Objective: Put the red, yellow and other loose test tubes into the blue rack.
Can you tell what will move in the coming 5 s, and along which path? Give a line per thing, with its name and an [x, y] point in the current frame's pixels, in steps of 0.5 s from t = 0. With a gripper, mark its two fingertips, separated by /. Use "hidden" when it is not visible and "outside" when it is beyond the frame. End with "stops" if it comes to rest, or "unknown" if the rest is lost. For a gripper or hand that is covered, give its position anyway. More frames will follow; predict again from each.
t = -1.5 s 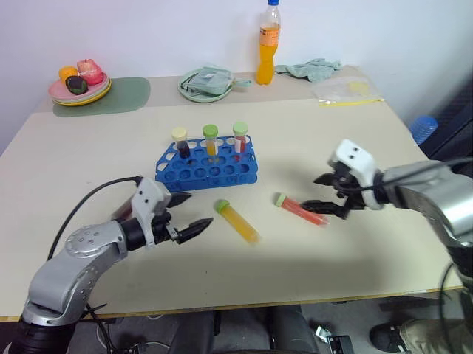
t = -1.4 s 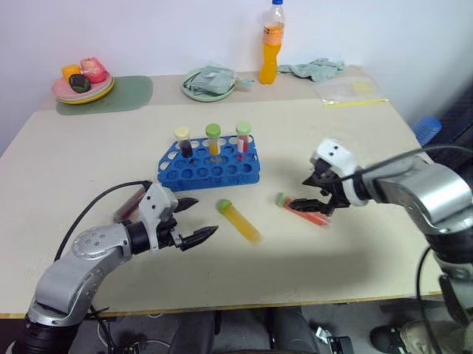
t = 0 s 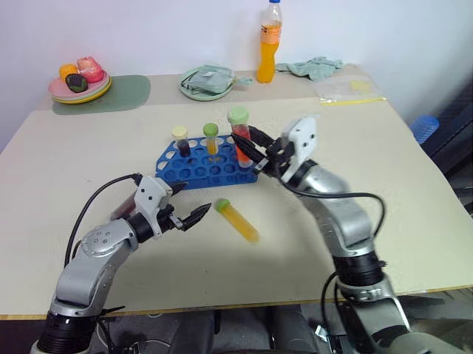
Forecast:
red test tube with light green cap: [242, 137] [240, 146] [238, 149] [241, 160] stops
yellow test tube with green cap: [239, 221] [238, 221] [236, 221] [236, 221] [237, 222] [231, 210] [214, 181] [197, 151] [202, 153] [203, 154] [208, 162]
left gripper: [212, 204]/[188, 182] [213, 199]/[189, 178] [210, 201]/[187, 179] [209, 204]/[186, 182] [196, 231]/[177, 206] [188, 251]/[172, 225] [186, 240]/[168, 216] [183, 229]/[163, 208] [184, 215]/[161, 195] [185, 212]/[162, 192] [183, 206]/[159, 187]
right gripper: [231, 133]/[248, 126] [231, 141]/[245, 135] [228, 141]/[245, 133] [236, 151]/[263, 132] [240, 205]/[261, 186] [215, 209]/[234, 194] [202, 179]/[217, 166] [188, 150]/[200, 138] [193, 150]/[203, 141] [190, 151]/[204, 141] [182, 152]/[210, 136]

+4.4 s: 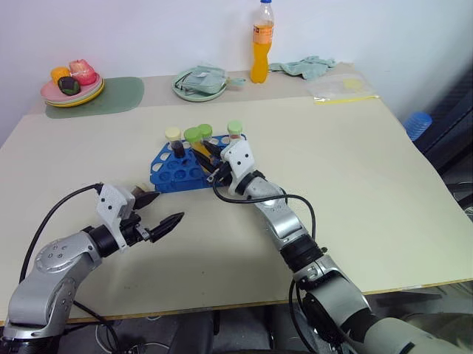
yellow test tube with green cap: [202, 153] [208, 161] [209, 164] [209, 164] [209, 164] [210, 164] [215, 164] stops
dark brown test tube with cream cap: [126, 205] [126, 205] [126, 205] [126, 205] [116, 186] [121, 138] [179, 144] [185, 151] [187, 152] [187, 161] [184, 166]
left gripper: [185, 212]/[161, 192] [187, 210]/[163, 191] [167, 190]/[141, 171] [139, 195]/[127, 190] [128, 181]/[119, 177] [132, 137]/[120, 133] [188, 137]/[171, 136] [192, 147]/[176, 145] [195, 146]/[178, 143] [199, 157]/[177, 150] [178, 164]/[140, 154]
right gripper: [191, 149]/[202, 141] [186, 158]/[212, 144] [168, 130]/[201, 103] [205, 179]/[223, 140] [211, 194]/[226, 156] [218, 206]/[231, 170] [228, 208]/[242, 176] [231, 207]/[248, 177] [231, 207]/[248, 176] [231, 206]/[248, 176] [251, 201]/[268, 169]

